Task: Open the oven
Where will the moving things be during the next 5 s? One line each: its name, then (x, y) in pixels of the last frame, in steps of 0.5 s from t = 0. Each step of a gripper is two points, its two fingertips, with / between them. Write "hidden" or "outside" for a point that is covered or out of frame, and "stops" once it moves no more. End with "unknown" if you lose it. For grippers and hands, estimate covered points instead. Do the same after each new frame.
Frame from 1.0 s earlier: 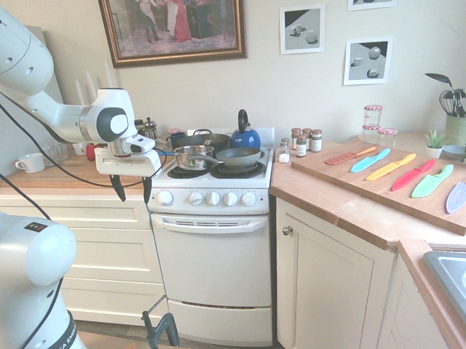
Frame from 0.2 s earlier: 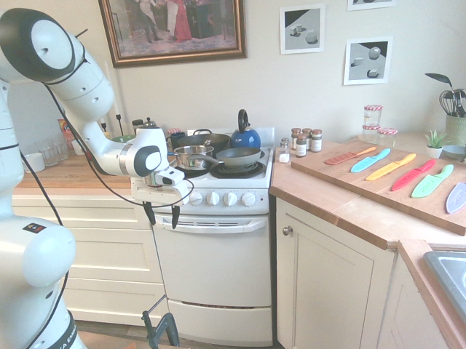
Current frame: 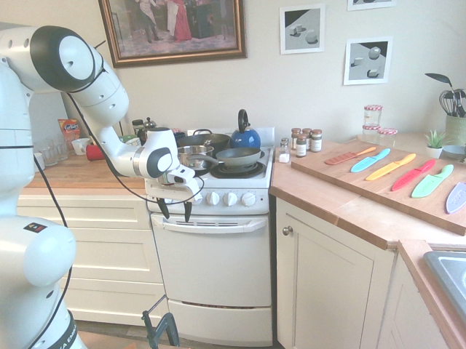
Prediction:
robot gripper: (167, 219)/(187, 222) (180, 215)/(200, 218) (188, 217)/(208, 220) (189, 224)/(209, 226) (183, 225)/(204, 227) (185, 227)/(206, 228) (180, 227)/(202, 228) (175, 227)/(198, 228) (186, 223)/(206, 224) (188, 225)/(209, 227) (185, 234)/(206, 235)

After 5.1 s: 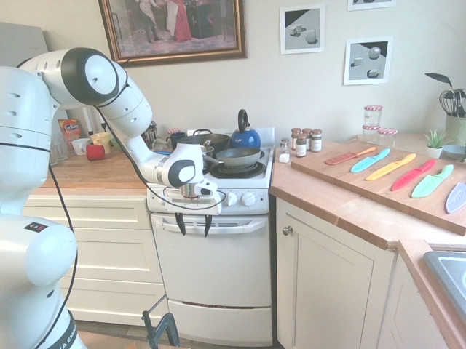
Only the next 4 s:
white oven door: (214, 260) (214, 260) (214, 260) (214, 260) (214, 260) (214, 260) (213, 261) (210, 269) (208, 277)
robot gripper: (184, 236)/(205, 237) (177, 234)/(200, 237) (173, 214)/(197, 215) (187, 201)/(208, 202) (189, 216)/(209, 219) (199, 222)/(219, 223) (209, 228)/(230, 228) (210, 255)/(235, 253) (210, 275)/(235, 274)

